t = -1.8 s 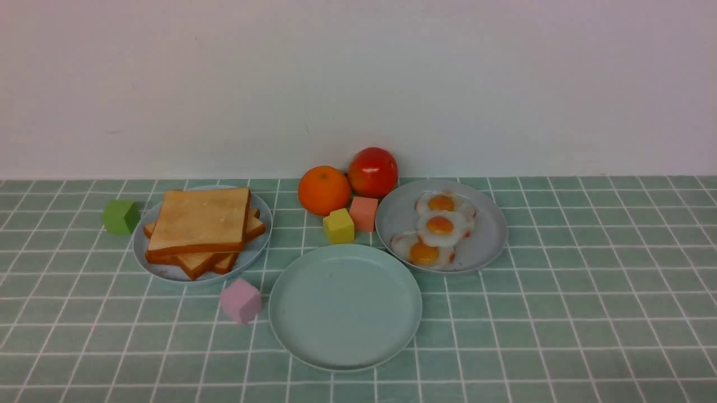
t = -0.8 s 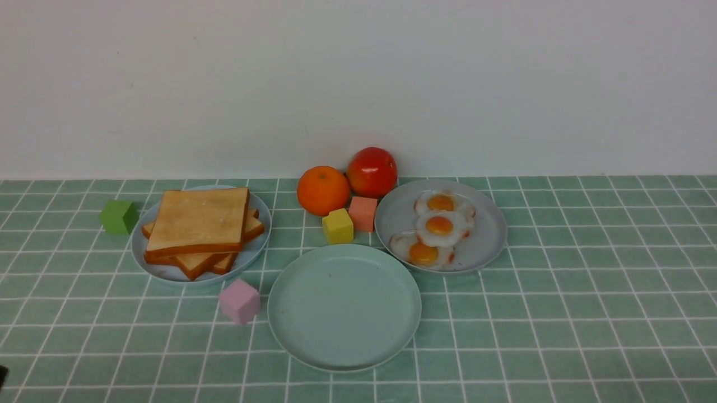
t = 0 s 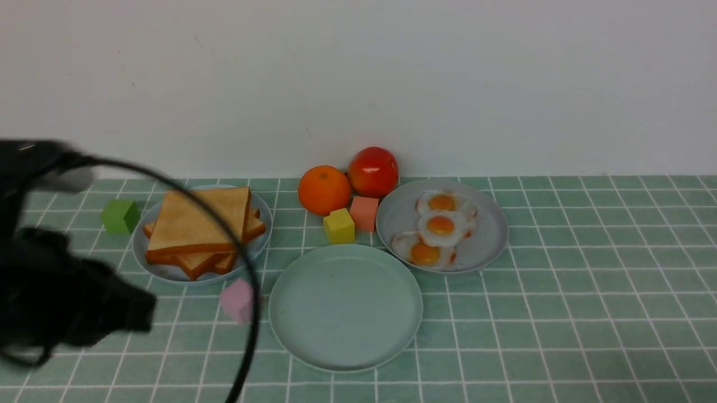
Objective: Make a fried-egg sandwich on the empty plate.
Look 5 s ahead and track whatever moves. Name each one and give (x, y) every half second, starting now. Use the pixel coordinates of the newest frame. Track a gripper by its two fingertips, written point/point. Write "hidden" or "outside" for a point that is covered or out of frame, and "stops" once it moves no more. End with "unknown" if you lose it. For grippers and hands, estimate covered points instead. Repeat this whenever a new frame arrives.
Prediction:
toast slice: (201, 222) (201, 222) (201, 222) (196, 218) (191, 214) (205, 223) (292, 277) (345, 310) stops
robot's left gripper: (141, 309)/(141, 309) (199, 241)/(199, 241) (192, 234)/(194, 237) (199, 227)/(204, 257) (204, 235)/(205, 250) (202, 202)/(204, 208) (348, 289)/(351, 296) (355, 313)/(357, 321) (343, 296)/(368, 344) (285, 182)/(286, 183) (87, 272)/(87, 272)
robot's right gripper: outside outside outside outside outside outside outside outside outside (569, 278)/(595, 278) (479, 222)/(505, 238)

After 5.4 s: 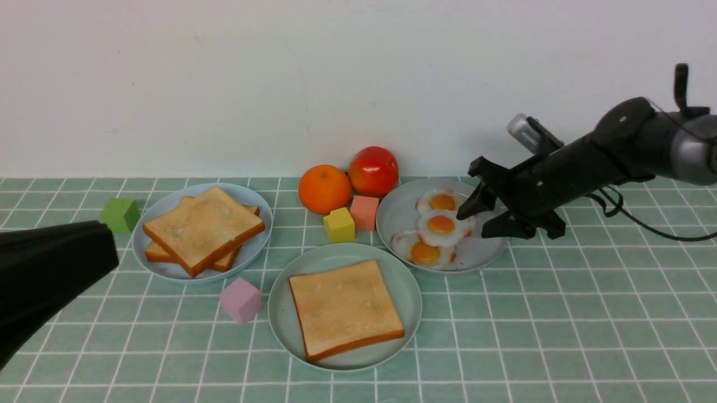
fried egg: (441, 227) (441, 227) (441, 227) (433, 214) (389, 235) (331, 297) (335, 301) stops
robot's left gripper: (107, 244)/(107, 244) (115, 242)/(115, 242) (118, 244)/(118, 244) (124, 293)/(124, 293) (111, 313)/(111, 313) (106, 326)/(107, 327) (107, 336)/(109, 338) (173, 376)/(177, 379) (230, 253)/(230, 253) (198, 231)/(218, 242) (212, 233)/(232, 248)
robot's right gripper: (460, 214)/(482, 231) (452, 218)/(473, 235) (452, 214)/(470, 230) (458, 199)/(463, 203) (391, 232)/(397, 234) (342, 271)/(348, 274) (342, 264)/(368, 279) (504, 209)/(517, 209) (602, 169)/(603, 168) (607, 249)/(609, 247) (587, 267)/(590, 265)

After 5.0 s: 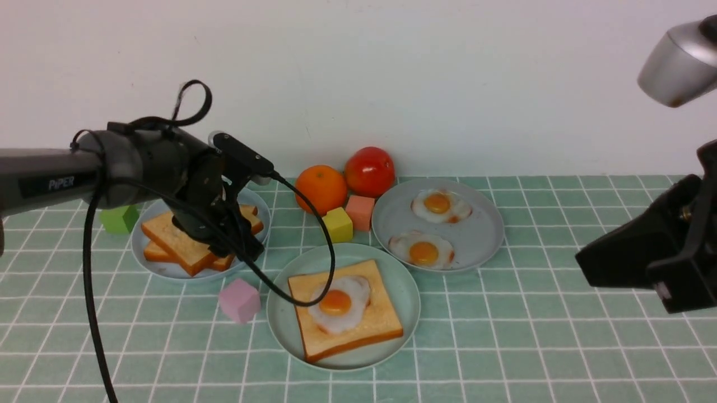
toast slice: (202, 229) (188, 218) (257, 252) (326, 285) (344, 294) stops
robot's left gripper: (212, 233)/(232, 248) (217, 217)/(218, 217) (358, 273)/(358, 274) (356, 312)/(356, 312) (361, 312)/(361, 312) (361, 313)/(364, 324) (359, 297)/(374, 333) (318, 156)/(320, 157) (100, 390)/(100, 390) outside outside
robot's right gripper: (587, 267)/(590, 265) (596, 262)/(599, 259) (695, 236)/(699, 233) (716, 252)/outside (714, 253)/outside (714, 253)/outside (711, 256)/(716, 251) outside outside outside outside

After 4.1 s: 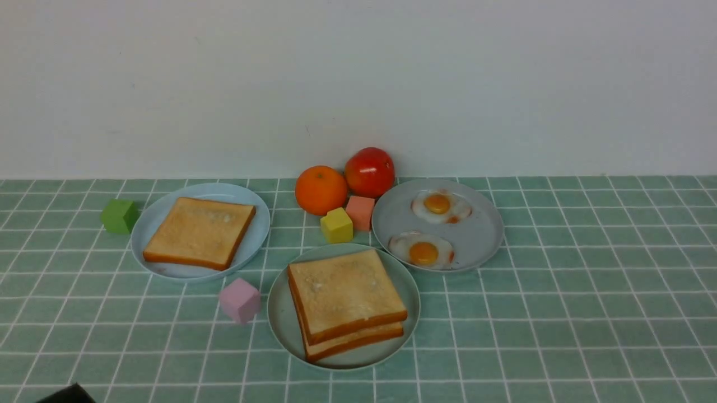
robot's left gripper: outside outside outside outside outside outside (70, 382)/(72, 384) outside stops

